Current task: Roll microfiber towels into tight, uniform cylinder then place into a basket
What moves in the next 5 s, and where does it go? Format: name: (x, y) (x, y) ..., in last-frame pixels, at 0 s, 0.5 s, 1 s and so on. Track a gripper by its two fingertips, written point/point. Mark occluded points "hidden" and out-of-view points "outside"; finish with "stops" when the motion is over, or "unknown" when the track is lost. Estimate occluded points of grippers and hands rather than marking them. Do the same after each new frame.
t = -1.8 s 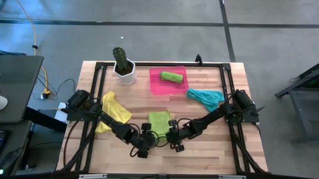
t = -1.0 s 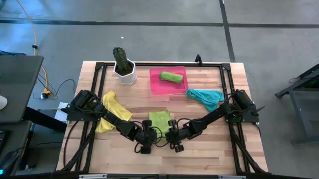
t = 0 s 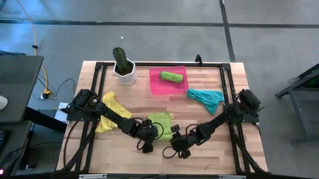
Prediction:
robot's right gripper: (171, 145)/(169, 141) (170, 141)/(169, 137) (172, 144)/(171, 139) (172, 141)/(171, 137) (172, 140)/(171, 139) (171, 144)/(171, 144) (171, 145)/(171, 145) (171, 140)/(171, 140) (171, 137)/(171, 136) (172, 134)/(172, 130) (172, 143)/(170, 139)

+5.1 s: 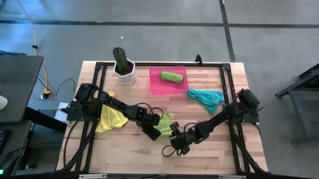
light green microfiber towel: (163, 126) (162, 126) (162, 126) (162, 126) (161, 126) (161, 127) (161, 130) (160, 131) stops
robot's left gripper: (153, 136)/(153, 136) (153, 136)/(153, 136) (154, 136)/(154, 137) (154, 136)/(155, 137) (154, 136)/(155, 137) (155, 134)/(155, 136) (152, 129)/(152, 132) (155, 134)/(154, 138) (156, 137)/(154, 144) (155, 136)/(153, 142) (153, 141)/(153, 144)
robot's right gripper: (170, 141)/(169, 137) (169, 135)/(168, 132) (168, 133)/(167, 128) (169, 134)/(167, 126) (170, 134)/(170, 133) (171, 136)/(171, 135) (173, 139)/(173, 138) stops

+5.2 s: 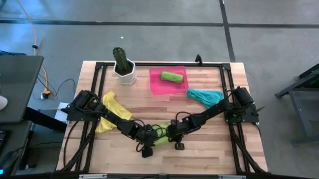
robot's left gripper: (153, 147)/(153, 147) (152, 150)/(152, 150) (153, 149)/(153, 149) (155, 148)/(155, 148) (153, 148)/(153, 148) (153, 148)/(153, 148) (153, 148)/(153, 148) (151, 146)/(152, 149) (153, 138)/(153, 141) (147, 131)/(146, 133) (154, 130)/(155, 134)
robot's right gripper: (171, 140)/(171, 140) (174, 141)/(173, 138) (174, 149)/(171, 145) (173, 149)/(171, 146) (170, 144)/(168, 140) (167, 140)/(166, 137) (166, 139)/(165, 135) (169, 141)/(169, 141) (174, 145)/(174, 145) (172, 140)/(172, 140) (172, 137)/(172, 137)

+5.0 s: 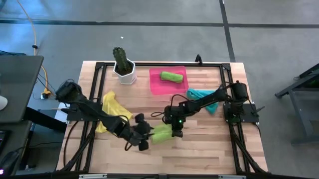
light green microfiber towel: (162, 134) (162, 132) (162, 132) (162, 133) (161, 133) (161, 132) (161, 132) (160, 133) (159, 141) (162, 138) (162, 136)
robot's left gripper: (154, 130)/(155, 134) (158, 136)/(158, 141) (154, 138)/(156, 143) (154, 140)/(154, 140) (154, 140)/(154, 140) (154, 140)/(154, 141) (154, 141)/(154, 141) (154, 141)/(154, 142) (151, 146)/(151, 148) (156, 142)/(155, 145) (156, 137)/(155, 141)
robot's right gripper: (172, 137)/(172, 137) (171, 135)/(171, 135) (169, 135)/(169, 134) (168, 135)/(166, 132) (168, 134)/(165, 131) (170, 139)/(168, 135) (168, 138)/(165, 130) (167, 135)/(166, 132) (170, 140)/(170, 140) (170, 137)/(171, 137) (172, 137)/(172, 136)

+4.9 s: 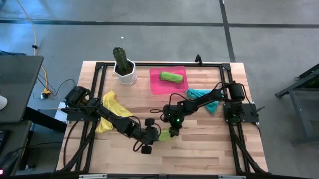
robot's left gripper: (159, 136)/(158, 140) (155, 133)/(155, 137) (159, 137)/(159, 140) (158, 141)/(159, 146) (156, 143)/(157, 147) (156, 143)/(156, 147) (156, 143)/(157, 147) (156, 144)/(157, 147) (156, 144)/(157, 147) (157, 146)/(158, 150) (151, 141)/(151, 145)
robot's right gripper: (172, 137)/(172, 136) (171, 136)/(171, 135) (171, 136)/(171, 135) (171, 135)/(171, 135) (171, 137)/(169, 133) (174, 134)/(170, 129) (175, 139)/(172, 133) (175, 142)/(172, 135) (173, 138)/(170, 131) (173, 138)/(172, 136) (174, 141)/(174, 140)

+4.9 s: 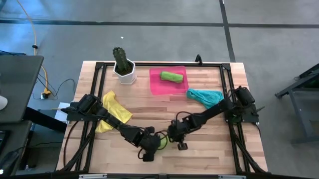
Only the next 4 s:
light green microfiber towel: (162, 142) (164, 142) (166, 134) (167, 132) (168, 131) (168, 132) (169, 133) (170, 125) (177, 100)
robot's left gripper: (155, 145)/(155, 149) (142, 136)/(143, 140) (159, 138)/(159, 142) (162, 132)/(163, 139) (162, 130)/(163, 137) (161, 132)/(162, 139) (161, 134)/(161, 135) (163, 128)/(163, 129) (170, 101)/(170, 102)
robot's right gripper: (174, 141)/(174, 140) (174, 139)/(174, 138) (172, 133)/(173, 132) (174, 132)/(174, 131) (174, 132)/(174, 131) (177, 134)/(176, 130) (185, 127)/(184, 122) (189, 126)/(188, 119) (190, 128)/(188, 121)

